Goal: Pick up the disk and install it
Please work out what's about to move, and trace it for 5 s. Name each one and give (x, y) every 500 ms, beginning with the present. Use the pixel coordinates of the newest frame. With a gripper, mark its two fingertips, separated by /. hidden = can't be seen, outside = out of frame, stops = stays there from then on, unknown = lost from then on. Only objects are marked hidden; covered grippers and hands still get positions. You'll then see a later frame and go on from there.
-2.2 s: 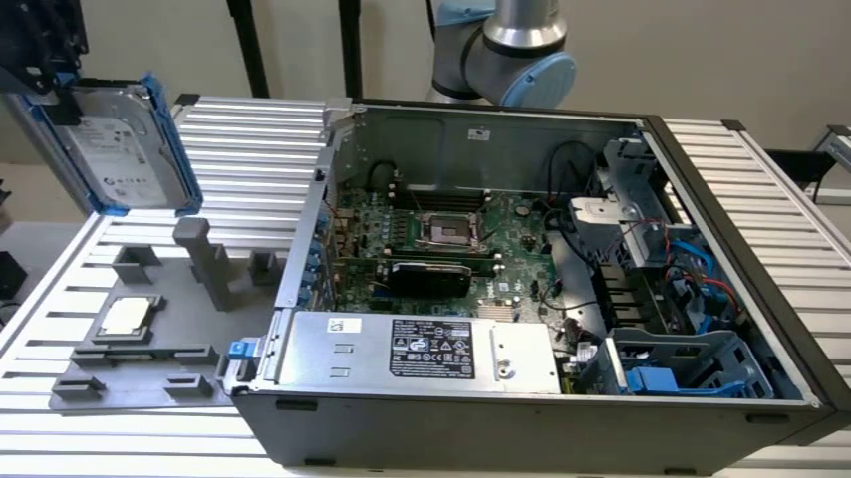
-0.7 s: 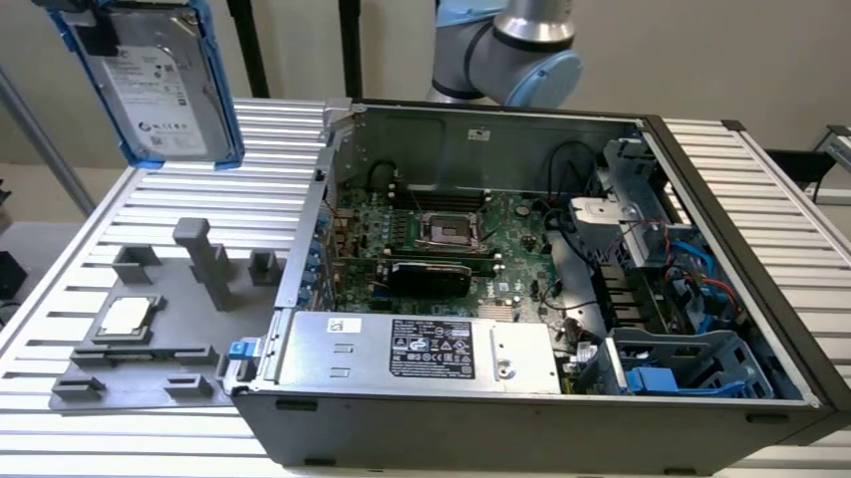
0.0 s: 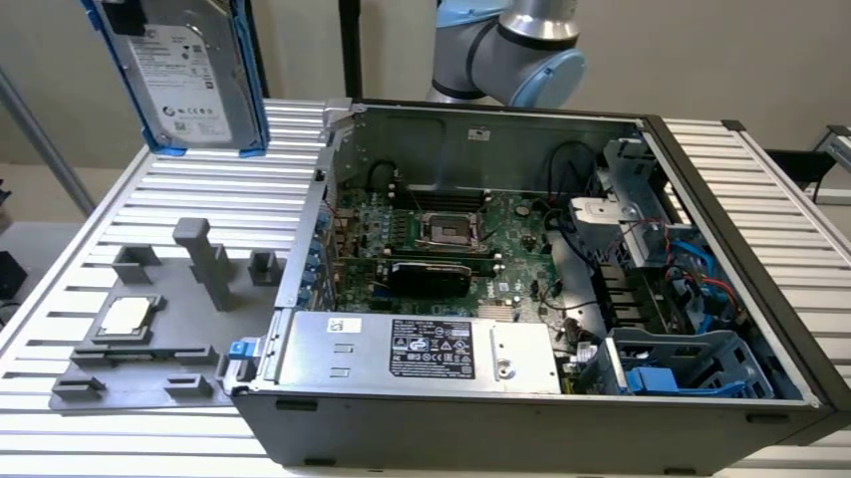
hard disk in blue caddy: (181, 72) (206, 72) (231, 72) (258, 73) (285, 75) (312, 77) (341, 80) (370, 85) (398, 90) (424, 96) (451, 102)
gripper: (147, 16)/(137, 28) (172, 16)/(163, 28) (200, 18)/(192, 30) (228, 20)/(221, 32) (256, 22)/(251, 35) (284, 24)/(280, 37) (312, 28)/(309, 40) (339, 33)/(338, 46) (368, 38)/(367, 52) (395, 44)/(396, 58) (423, 51)/(425, 65)

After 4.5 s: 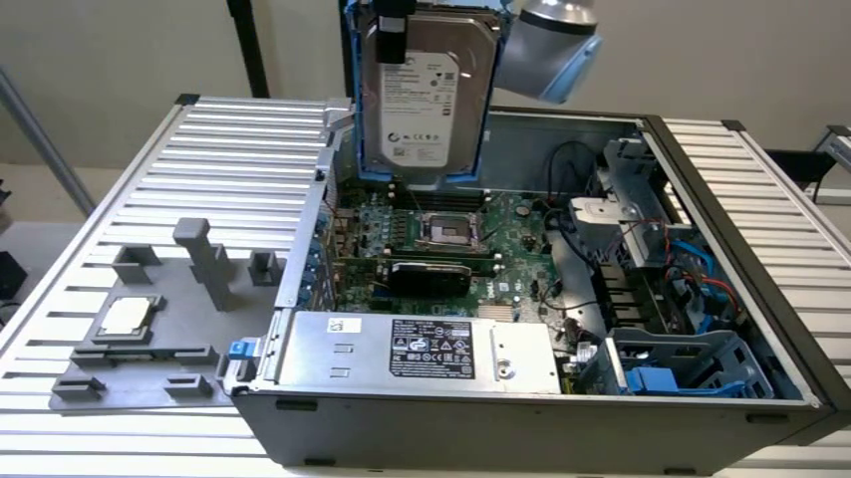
hard disk in blue caddy: (424, 96) (451, 102) (475, 110) (495, 118) (516, 126) (540, 139) (564, 151) (588, 163) (613, 176) (636, 191) (659, 209)
gripper: (395, 44)/(396, 58) (423, 51)/(425, 65) (445, 60)/(448, 75) (466, 70)/(470, 86) (487, 81)/(492, 97) (509, 92)/(515, 110) (532, 103)/(540, 122) (555, 115)/(564, 135) (579, 128)/(590, 149) (603, 142)/(615, 163) (626, 157)/(640, 180)

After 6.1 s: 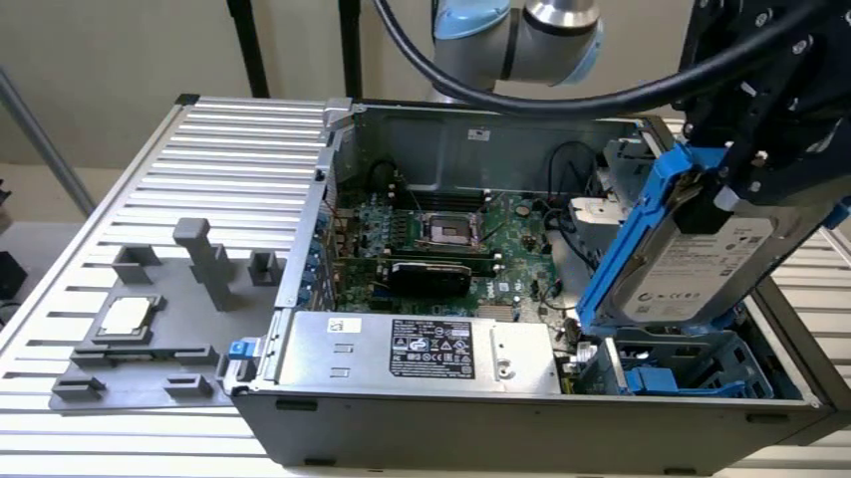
hard disk in blue caddy: (709, 247) (739, 251) (760, 254) (774, 258) (774, 258) (774, 258) (774, 258) (770, 261) (761, 268) (754, 275) (751, 280)
gripper: (678, 194)/(696, 221) (716, 201)/(737, 229) (750, 204)/(772, 231) (758, 205)/(780, 233) (758, 206)/(780, 233) (758, 206)/(780, 233) (758, 206)/(780, 233) (758, 206)/(780, 233) (740, 213)/(761, 240) (733, 222)/(753, 250) (732, 230)/(751, 258)

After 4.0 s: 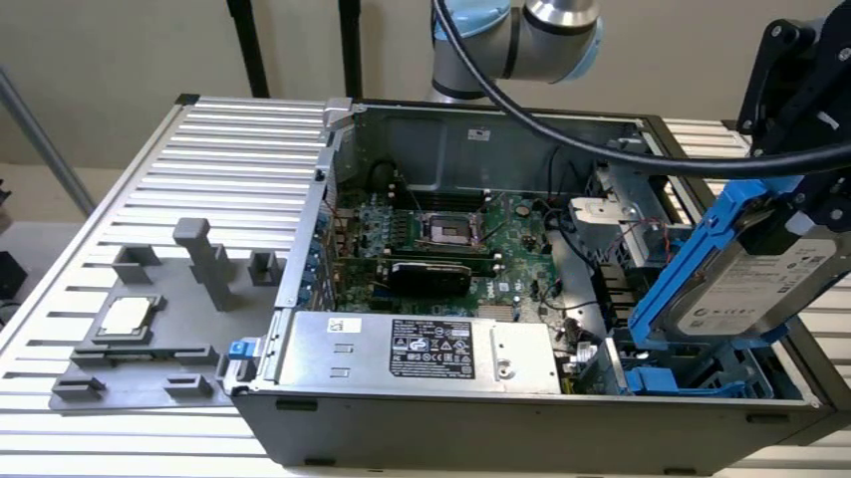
hard disk in blue caddy: (761, 268) (754, 275) (751, 280) (751, 283) (750, 286) (746, 290) (744, 293) stops
gripper: (740, 213)/(761, 240) (733, 222)/(753, 250) (732, 230)/(751, 258) (731, 233)/(750, 261) (731, 237)/(749, 265) (727, 242)/(745, 270) (724, 245)/(741, 272) stops

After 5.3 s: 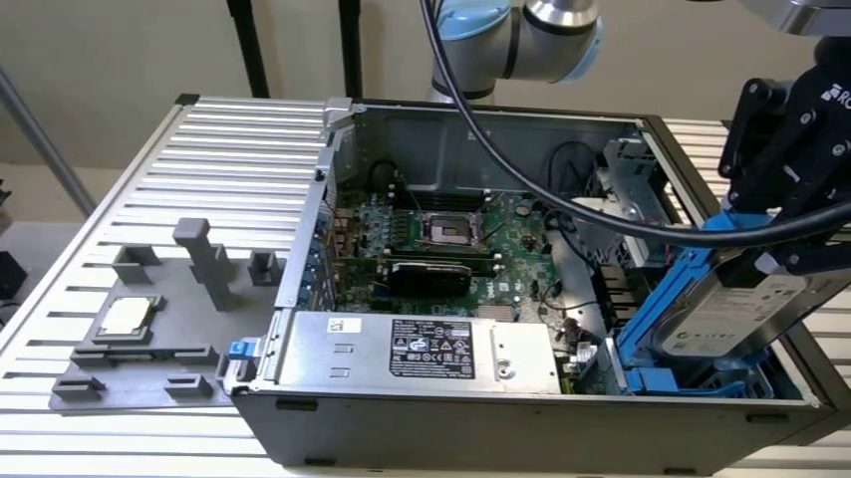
hard disk in blue caddy: (738, 295) (735, 297) (732, 299) (729, 301) (726, 303) (715, 315) (698, 335) (681, 354) (674, 361) stops
gripper: (719, 248)/(735, 275) (716, 249)/(732, 276) (713, 249)/(729, 276) (709, 252)/(724, 278) (705, 256)/(720, 282) (701, 260)/(716, 286) (696, 265)/(711, 291) (693, 267)/(708, 295) (691, 264)/(711, 299) (710, 263)/(731, 299) (715, 263)/(736, 299)

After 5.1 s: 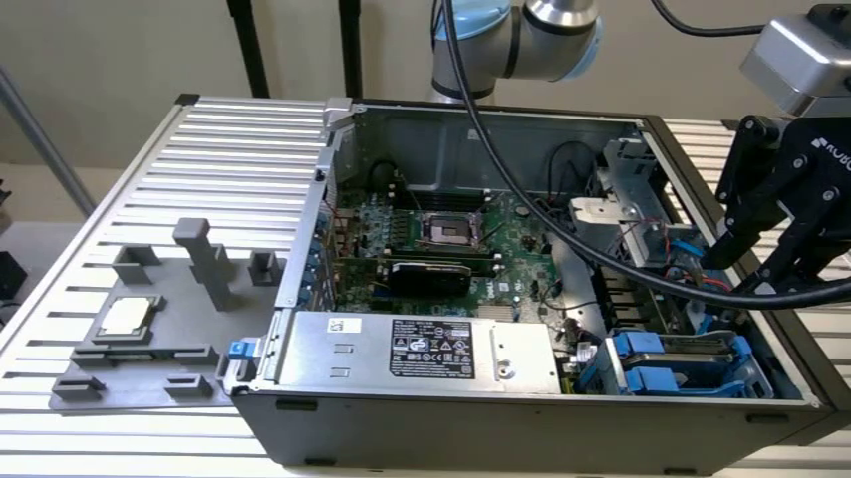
gripper: (715, 263)/(736, 299) (715, 263)/(736, 299) (715, 263)/(736, 299) (731, 263)/(754, 298) (736, 265)/(758, 299) (741, 268)/(763, 301) (738, 273)/(759, 306) (731, 280)/(752, 312) (725, 286)/(745, 319) (710, 293)/(729, 325) (699, 290)/(723, 329)

